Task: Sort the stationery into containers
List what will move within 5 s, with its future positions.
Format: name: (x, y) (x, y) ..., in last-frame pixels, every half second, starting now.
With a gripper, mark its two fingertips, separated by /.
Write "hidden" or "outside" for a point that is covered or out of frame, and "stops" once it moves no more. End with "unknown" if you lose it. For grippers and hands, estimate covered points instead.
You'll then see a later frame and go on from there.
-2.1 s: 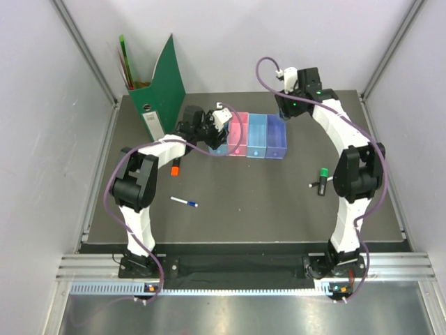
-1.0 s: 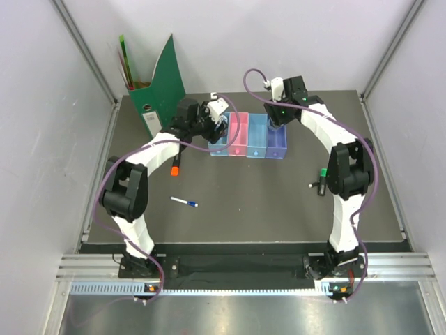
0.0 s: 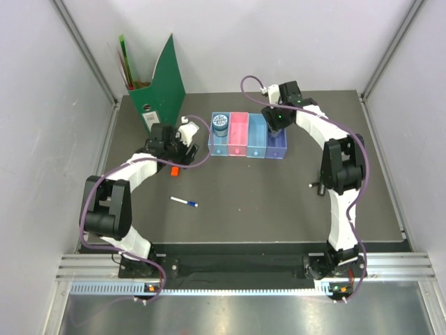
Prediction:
robot's left gripper: (181, 149)/(194, 160) (178, 159)/(190, 169) (176, 161)/(187, 170) (174, 162)/(185, 169) (171, 163)/(180, 168) (173, 163)/(178, 165) (183, 153)/(188, 156) (211, 129)/(216, 133) (231, 120)/(237, 122) (234, 121)/(239, 124) (239, 124)/(244, 126)
robot's right gripper: (270, 130)/(281, 124) (269, 130)/(283, 121) (274, 114)/(290, 104) (279, 116)/(296, 106) (284, 116)/(302, 106) (300, 136)/(319, 129) (310, 159)/(330, 154) (318, 174)/(338, 172) (317, 176)/(334, 175) (314, 173)/(331, 172) (313, 173)/(329, 172)

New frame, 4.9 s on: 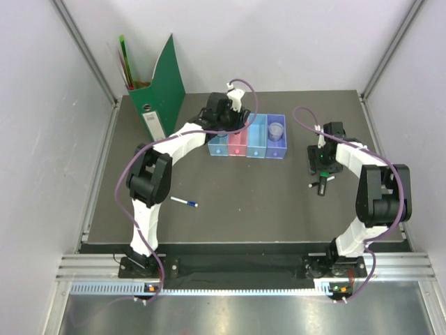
green-capped black highlighter: (323, 181) (323, 182) (322, 183) (324, 180) (329, 150) (331, 125) (327, 122) (308, 133) (299, 147) (296, 150) (297, 151)
robot's left gripper: (238, 123)/(244, 126) (237, 128)/(243, 131) (237, 130)/(242, 132) (233, 130)/(245, 135) (235, 128)/(246, 138) (253, 141)/(261, 155) (271, 153)/(271, 169) (293, 153)/(291, 162) (300, 156)/(298, 163) (300, 158)/(298, 165) (296, 165)/(294, 171)
robot's right gripper: (314, 174)/(329, 172) (315, 172)/(327, 171) (319, 172)/(324, 171) (321, 168)/(326, 168) (327, 134)/(333, 134) (331, 105)/(338, 105) (326, 105)/(332, 106) (305, 116)/(311, 116) (293, 134)/(298, 133) (290, 137)/(295, 136) (291, 137)/(296, 135)

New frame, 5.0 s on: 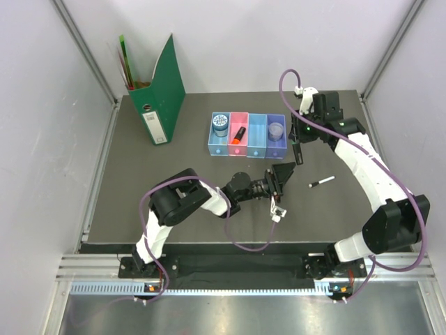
green-capped black highlighter: (297, 151) (296, 154) (296, 161) (293, 160) (252, 122) hidden (242, 128) (241, 131) (242, 133) (245, 137) (245, 137)
white marker with black cap: (321, 181) (321, 181) (321, 181) (321, 181) (321, 181) (321, 181) hidden (321, 181) (323, 181) (325, 184) (327, 173)
robot's left gripper: (296, 165)/(294, 171) (300, 163)/(298, 169) (304, 162)/(303, 163) (300, 162)/(300, 163) (263, 113)/(265, 116) (253, 101)/(255, 103) (247, 119)/(249, 121) (245, 124)/(247, 125) (246, 127)/(248, 128) (242, 127)/(252, 132) (244, 124)/(254, 130)
robot's right gripper: (291, 137)/(296, 135) (290, 140)/(295, 139) (289, 148)/(294, 147) (281, 150)/(302, 144) (310, 142)/(334, 138) (318, 174)/(328, 156) (312, 187)/(313, 171) (309, 186)/(309, 173) (314, 185)/(315, 176) (314, 183)/(314, 181) (315, 170)/(316, 169)

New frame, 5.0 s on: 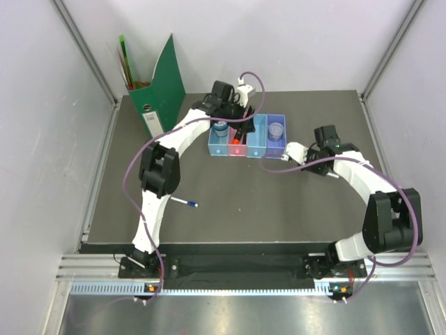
white marker with black cap: (327, 173) (324, 150) (315, 126) (302, 115) (261, 120) (251, 121) (252, 123) (258, 135) stops
white marker with blue cap: (184, 202) (184, 202) hidden (184, 202) (184, 202) (184, 202) (185, 199) (190, 190) (205, 164) (226, 143) (249, 133)
robot's left gripper: (244, 124)/(254, 130) (222, 136)/(224, 155) (200, 184)/(190, 200) (202, 188)/(192, 201) (200, 196)/(191, 207) (200, 202)/(192, 211) (197, 205)/(196, 207) (202, 198)/(201, 200) (221, 165)/(221, 167) (239, 132)/(239, 134) (259, 112)/(260, 113)
robot's right gripper: (316, 170)/(316, 169) (317, 142)/(319, 140) (311, 114)/(313, 113) (298, 101)/(300, 101) (250, 107)/(251, 107) (247, 110)/(248, 110) (248, 113)/(249, 112) (256, 125)/(257, 125) (254, 126)/(260, 124) (270, 111)/(280, 108) (326, 105)/(341, 104)

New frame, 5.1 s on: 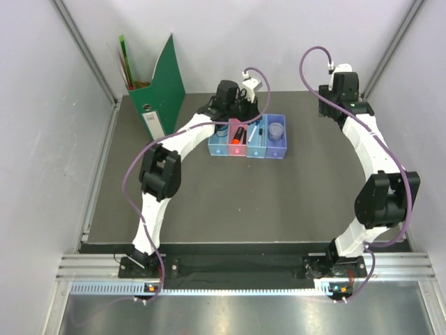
blue jar with patterned lid: (220, 125) (220, 125) (220, 125) (220, 125) (220, 125) (220, 125) (220, 125) (220, 125) (220, 129) (219, 139) (217, 145)
orange-capped black highlighter: (238, 135) (238, 135) (238, 135) (238, 135) (238, 135) (238, 135) (238, 135) (238, 135) (238, 140) (237, 150) (236, 156)
green-capped black highlighter: (245, 137) (245, 137) (245, 137) (245, 137) (245, 137) (245, 137) (245, 137) (245, 137) (245, 141) (245, 151) (244, 157)
white marker with black cap: (261, 137) (261, 137) (261, 137) (261, 137) (261, 137) (261, 137) (261, 137) (261, 137) (261, 141) (261, 151) (260, 156)
white marker with blue cap: (254, 131) (256, 135) (256, 136) (256, 136) (256, 136) (256, 136) (256, 136) (256, 136) (255, 140) (255, 150) (254, 155)
blue, pink and purple four-bin organizer: (247, 135) (247, 135) (247, 135) (247, 135) (247, 135) (247, 135) (247, 135) (247, 135) (247, 139) (248, 149) (247, 154)
robot's left gripper: (260, 116)/(261, 117) (260, 120)/(261, 121) (256, 120)/(265, 124) (235, 117)/(241, 131) (213, 158)/(214, 171) (216, 148)/(216, 160) (218, 142)/(218, 154) (217, 147)/(217, 160) (218, 151)/(217, 160) (218, 167)/(217, 176) (217, 169)/(215, 183)
robot's right gripper: (325, 109)/(341, 108) (326, 109)/(342, 108) (316, 114)/(334, 110) (286, 134)/(299, 123) (280, 147)/(286, 137) (275, 151)/(280, 141) (275, 153)/(280, 144) (273, 158)/(278, 149) (272, 158)/(274, 154) (273, 170)/(275, 166) (270, 172)/(272, 167)

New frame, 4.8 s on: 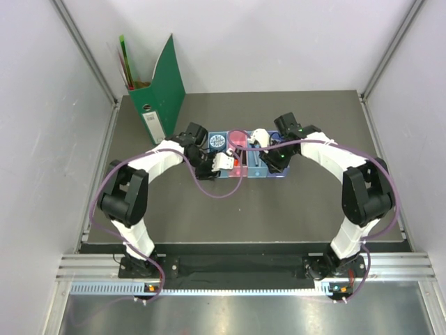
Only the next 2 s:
robot's left gripper: (217, 170)/(215, 180) (219, 152)/(218, 174) (184, 118)/(200, 139) (134, 131)/(158, 143) (138, 138)/(162, 149)
robot's right gripper: (271, 172)/(273, 167) (270, 171)/(277, 155) (285, 135)/(306, 114) (312, 152)/(339, 132) (316, 150)/(344, 131)

